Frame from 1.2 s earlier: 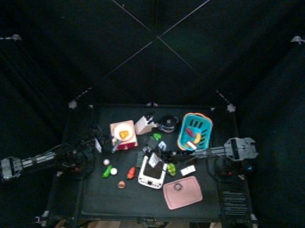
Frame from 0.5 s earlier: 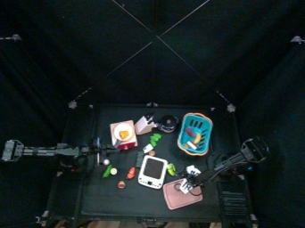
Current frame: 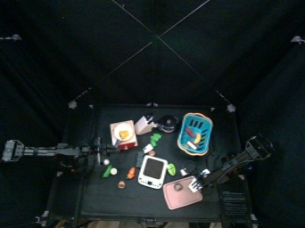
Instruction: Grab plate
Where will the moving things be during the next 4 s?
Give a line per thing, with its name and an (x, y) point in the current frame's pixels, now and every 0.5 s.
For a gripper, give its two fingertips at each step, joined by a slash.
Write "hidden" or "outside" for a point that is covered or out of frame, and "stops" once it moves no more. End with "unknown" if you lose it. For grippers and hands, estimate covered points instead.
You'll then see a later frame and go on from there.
small metal ring: (178, 187) (178, 187) (178, 187) (177, 186) (176, 188) (176, 188) (175, 190) (174, 193) (172, 196)
robot's right gripper: (191, 186)/(197, 179) (190, 182)/(196, 174) (190, 182)/(195, 174) (191, 181)/(194, 176) (192, 183)/(194, 179) (192, 181)/(194, 178) (191, 180)/(193, 176) (191, 177)/(193, 174) (193, 175)/(194, 172)

